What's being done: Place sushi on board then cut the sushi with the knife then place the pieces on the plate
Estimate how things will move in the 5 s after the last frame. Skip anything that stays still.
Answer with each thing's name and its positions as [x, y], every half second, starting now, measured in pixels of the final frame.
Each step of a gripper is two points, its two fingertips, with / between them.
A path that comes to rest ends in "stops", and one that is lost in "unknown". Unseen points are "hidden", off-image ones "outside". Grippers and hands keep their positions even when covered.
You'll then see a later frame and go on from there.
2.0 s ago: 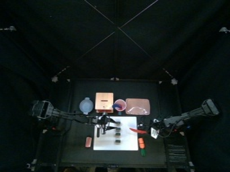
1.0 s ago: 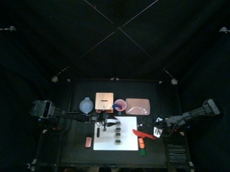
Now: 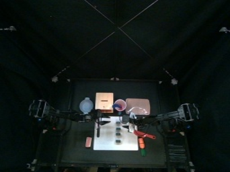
dark green sushi piece: [118, 123] [118, 123] [118, 123] hidden [131, 106] [131, 106] [131, 106] [131, 106] [131, 106] [131, 106] hidden
right gripper: [122, 126]/[123, 120] [118, 125]/[119, 120] [118, 125]/[118, 121] [126, 115]/[128, 112] [130, 109]/[132, 105] [127, 112]/[129, 108] [124, 119]/[126, 114] [121, 123]/[123, 118] [120, 127]/[121, 123] [118, 131]/[118, 127] [128, 115]/[130, 112]

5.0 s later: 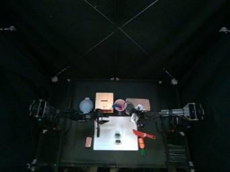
dark green sushi piece: [118, 135] [118, 135] [118, 135] [118, 135] [118, 135] [118, 135] hidden hidden hidden [141, 109] [141, 109]
right gripper: [128, 115]/[130, 112] [134, 105]/[136, 102] [134, 107]/[137, 103] [128, 112]/[131, 107] [120, 133]/[121, 127] [117, 137]/[118, 132] [119, 136]/[119, 132] [128, 121]/[130, 118] [138, 110]/[141, 107] [138, 111]/[142, 106] [128, 122]/[130, 116]

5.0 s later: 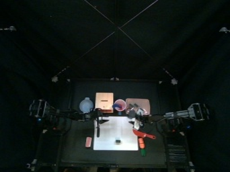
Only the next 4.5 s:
dark green sushi piece: [118, 141] [118, 141] [118, 141] [118, 141] [118, 141] [119, 141] [129, 124] [139, 108] [142, 103] [142, 104]
right gripper: [128, 122]/[130, 116] [120, 140]/[120, 134] [116, 145]/[117, 139] [116, 145]/[116, 139] [117, 144]/[117, 140] [118, 143]/[118, 139] [128, 126]/[129, 123] [138, 109]/[140, 106] [141, 104]/[143, 102] [141, 105]/[144, 102]

